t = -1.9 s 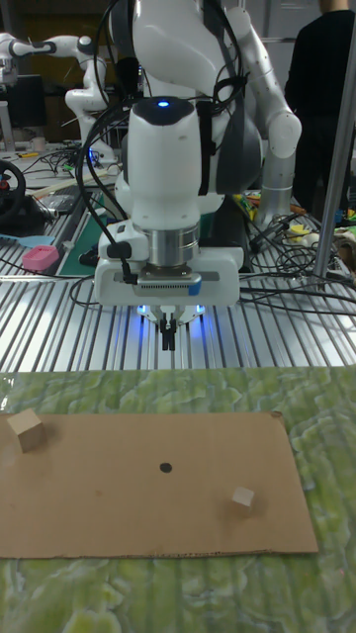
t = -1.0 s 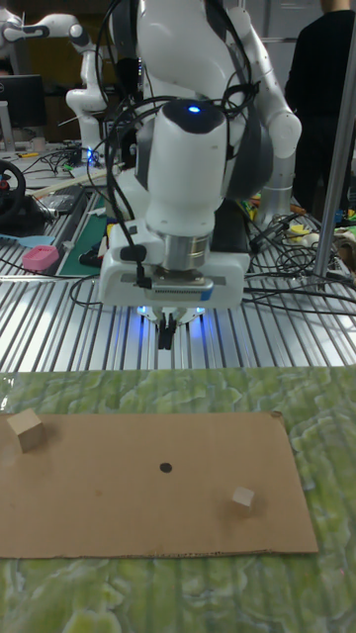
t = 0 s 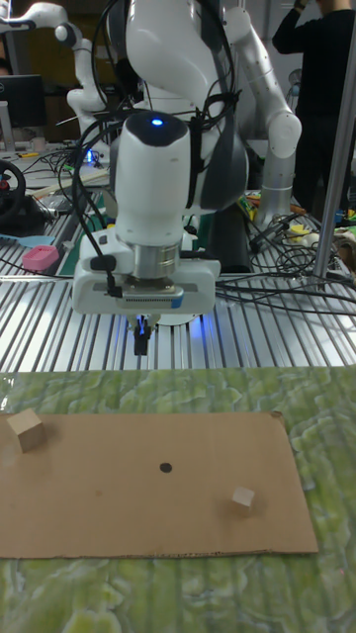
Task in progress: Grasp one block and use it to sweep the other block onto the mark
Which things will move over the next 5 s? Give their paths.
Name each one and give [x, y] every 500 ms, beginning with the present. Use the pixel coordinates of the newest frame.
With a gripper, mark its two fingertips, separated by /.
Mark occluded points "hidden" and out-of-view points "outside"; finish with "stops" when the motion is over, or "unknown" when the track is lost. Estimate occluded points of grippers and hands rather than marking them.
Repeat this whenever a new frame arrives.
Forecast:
robot gripper: [137, 354]/[144, 355] [126, 355]/[132, 356] [114, 357]/[121, 357] [111, 358]/[117, 358] [107, 359]/[113, 359] [85, 365]/[91, 365] [56, 373]/[63, 372] [43, 377]/[49, 376] [39, 377]/[45, 377] [34, 378]/[41, 379] [27, 378]/[33, 380]

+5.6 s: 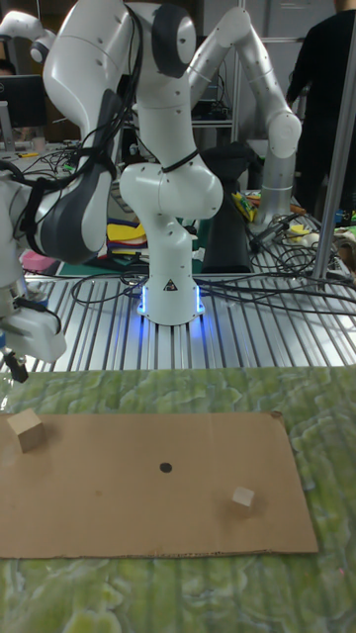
robot gripper: [17, 379]/[23, 381] [16, 382]/[24, 388] [14, 385]/[25, 395] [12, 388]/[27, 402] [11, 391]/[28, 409] [9, 394]/[29, 416] [8, 397]/[31, 423] [6, 400]/[32, 430] [6, 404]/[33, 435] [8, 407]/[35, 436] [11, 411]/[37, 438]

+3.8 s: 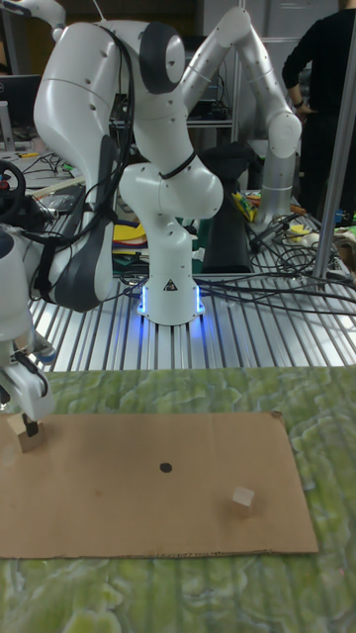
large wooden block: [27, 430] [27, 430] [27, 430] [27, 430] [27, 430] [27, 430] [27, 430] [27, 430] [27, 431] [45, 417] [58, 411]
robot gripper: [5, 402]/[33, 434] [7, 406]/[34, 436] [10, 409]/[36, 437] [12, 412]/[37, 438] [13, 413]/[37, 438] [14, 413]/[37, 438] [15, 414]/[36, 438] [16, 414]/[36, 437] [17, 415]/[36, 437] [33, 401]/[55, 423] [44, 396]/[68, 416]

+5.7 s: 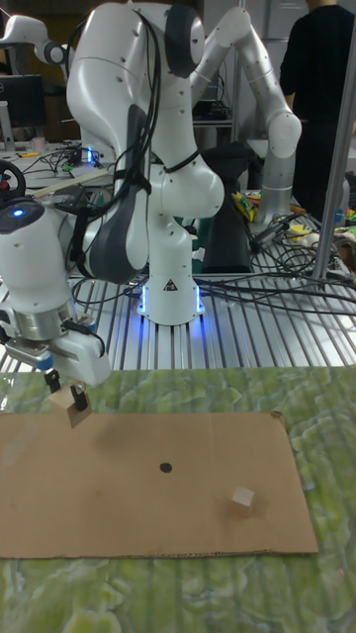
large wooden block: [70, 405] [71, 405] [85, 409] [107, 415] [145, 424] [166, 431] [182, 436] [196, 442] [224, 453] [240, 459] [241, 460]
robot gripper: [56, 392]/[82, 409] [56, 393]/[85, 409] [70, 400]/[100, 413] [92, 404]/[123, 417] [130, 414]/[160, 428] [151, 421]/[182, 434] [167, 428]/[199, 440] [182, 434]/[214, 446] [209, 445]/[243, 457] [224, 450]/[260, 463] [225, 451]/[261, 463]

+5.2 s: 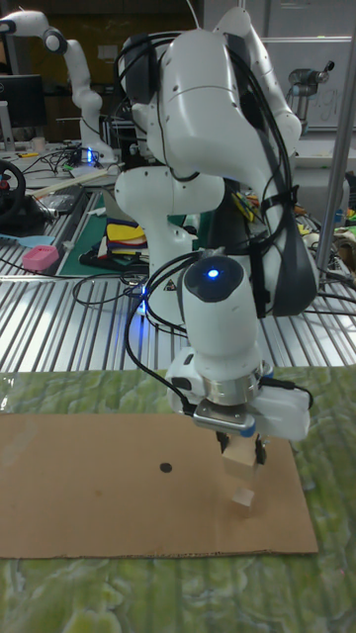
large wooden block: [241, 460] [253, 464] [261, 471] [271, 477] [272, 484] [271, 492] [260, 495] [240, 491] [227, 483] [250, 475] [264, 486]
small wooden block: [243, 502] [243, 502] [243, 502] [243, 502] [243, 502] [243, 502] [236, 501] hidden hidden [220, 496] [220, 496]
robot gripper: [225, 451]/[261, 463] [237, 454]/[273, 468] [244, 461]/[281, 474] [255, 466]/[293, 480] [255, 474]/[293, 488] [254, 483]/[292, 496] [242, 484]/[280, 499] [223, 479]/[260, 496] [210, 470]/[246, 489] [234, 462]/[269, 481] [247, 473]/[284, 491]

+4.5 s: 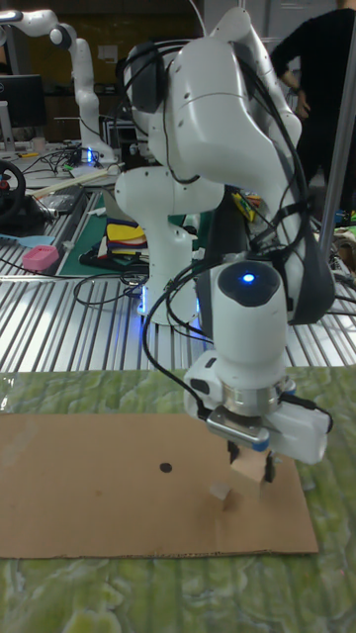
large wooden block: [250, 475] [264, 486] [272, 492] [269, 494] [257, 505] [245, 513] [232, 504] [224, 499] [223, 497] [229, 496] [224, 497]
small wooden block: [220, 496] [220, 496] [220, 496] [220, 496] [220, 496] [219, 495] [212, 490] [205, 488] [202, 487] [201, 487] [196, 485]
robot gripper: [234, 462]/[269, 481] [247, 473]/[284, 491] [255, 480]/[292, 497] [252, 481]/[289, 500] [241, 492]/[277, 512] [229, 499]/[265, 520] [216, 491]/[251, 511] [208, 488]/[242, 506] [207, 487]/[242, 503] [212, 487]/[249, 501] [207, 487]/[243, 502]

